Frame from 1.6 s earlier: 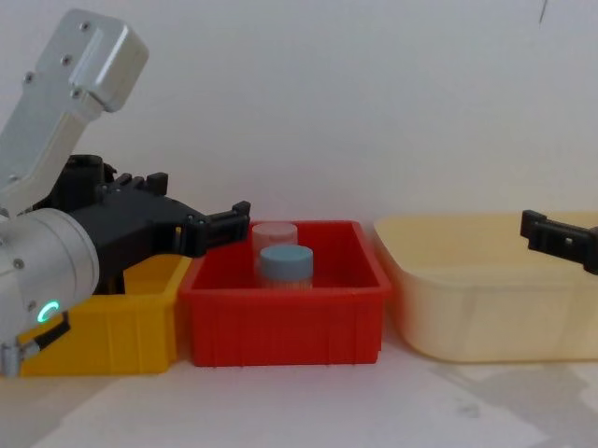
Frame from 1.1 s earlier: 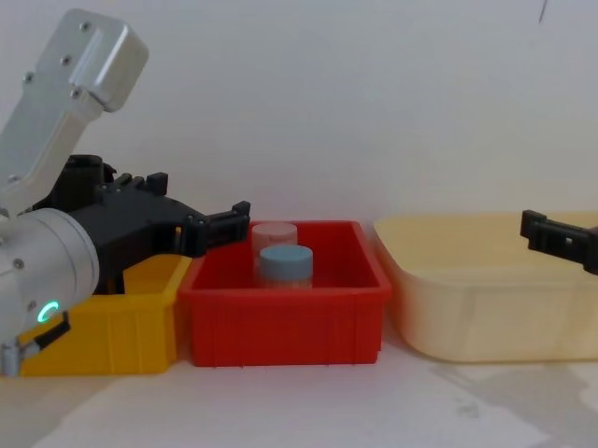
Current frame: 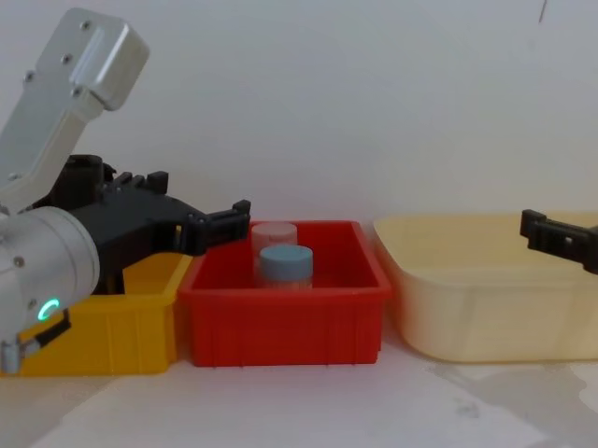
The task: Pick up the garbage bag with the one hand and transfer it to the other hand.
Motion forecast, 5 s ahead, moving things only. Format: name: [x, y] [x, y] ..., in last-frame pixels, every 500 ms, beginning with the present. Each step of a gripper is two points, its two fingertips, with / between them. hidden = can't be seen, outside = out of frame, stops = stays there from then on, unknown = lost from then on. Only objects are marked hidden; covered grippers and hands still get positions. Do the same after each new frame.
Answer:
left gripper: [245, 219]/[162, 187] [234, 171]/[151, 140] [223, 122]/[140, 93] [166, 124]/[92, 103] [99, 140]/[35, 126] [53, 147]/[0, 138] [54, 145]/[0, 137] [67, 156]/[3, 161] [78, 174]/[31, 172] [115, 179]/[62, 175] [119, 180]/[66, 176]
right gripper: [526, 226]/[596, 219] [458, 175]/[527, 170] [389, 124]/[456, 120] [334, 122]/[396, 115] [282, 131]/[338, 122] [250, 144]/[301, 132] [260, 164]/[310, 151] [274, 184]/[322, 172] [278, 203]/[326, 192] [268, 206]/[316, 195] [253, 211]/[298, 200]

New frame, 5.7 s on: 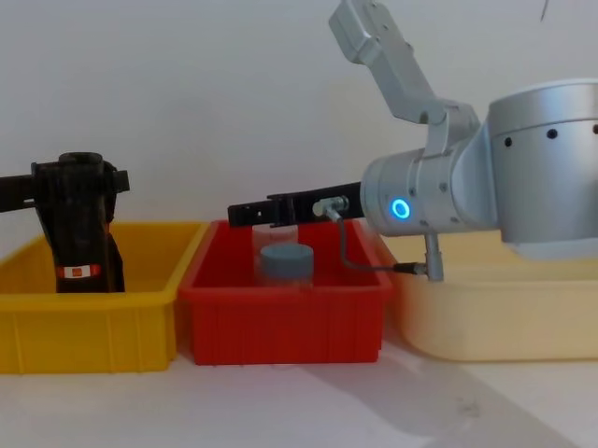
black garbage bag roll: [76, 252] [76, 252] [76, 252] [76, 252] [75, 252] [74, 251] [75, 239] [78, 220] [98, 139] [154, 41] [215, 10]
toothpick jar with blue lid: [286, 291] [286, 291] [286, 291] [286, 291] [286, 291] [287, 291] [288, 280] [289, 261] [308, 176] [371, 91] [437, 112]
left gripper: [124, 182]/[72, 177] [124, 182]/[72, 177] [124, 182]/[72, 177] [124, 182]/[72, 177] [121, 182]/[75, 177] [113, 181]/[81, 177] [111, 170]/[86, 167] [115, 153]/[89, 150] [131, 70]/[105, 71] outside outside
right gripper: [232, 217]/[272, 206] [241, 231]/[279, 220] [252, 255]/[292, 241] [256, 265]/[292, 251] [259, 271]/[292, 258] [260, 271]/[292, 258] [262, 258]/[294, 246] [263, 237]/[297, 226] [284, 149]/[321, 140] [349, 64]/[387, 55] [421, 66]/[458, 58]

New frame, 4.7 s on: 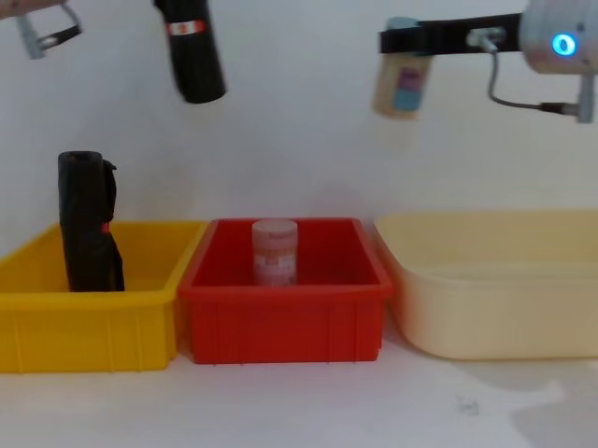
black garbage bag roll: [183, 9] [237, 11] [291, 12] [334, 13] [337, 13] [338, 13] [339, 13] [338, 14] [335, 15] [332, 15] [328, 16]
toothpick jar with blue lid: [405, 68] [459, 141] [514, 213] [557, 272] stops
right gripper: [383, 42]/[420, 34] [446, 82]/[484, 75] [509, 122]/[547, 116] [552, 151]/[593, 147] [520, 138]/[571, 134] [452, 107]/[508, 104] [359, 66]/[423, 60] [305, 40]/[373, 27] [287, 32]/[350, 14] [285, 31]/[336, 13] [289, 31]/[325, 14]

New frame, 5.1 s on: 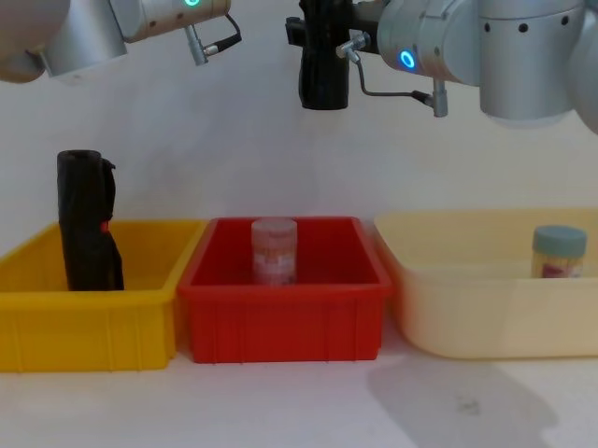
black garbage bag roll: [327, 16] [326, 16] [326, 16] [326, 16] [327, 16] [338, 22] [400, 50] [493, 83] [531, 175] [526, 241] [523, 272]
toothpick jar with blue lid: [555, 272] [555, 272] [555, 272] [555, 272] [555, 272] [555, 272] [555, 272] [556, 272] [565, 277] [584, 287] [596, 294]
right gripper: [290, 31]/[322, 14] [288, 31]/[320, 14] [288, 31]/[320, 14] [288, 31]/[320, 14] [289, 30]/[321, 14] [301, 31]/[333, 14] [364, 40]/[397, 24] [461, 63]/[490, 48] [521, 85]/[533, 79] [543, 92]/[551, 86] [548, 93]/[557, 87]

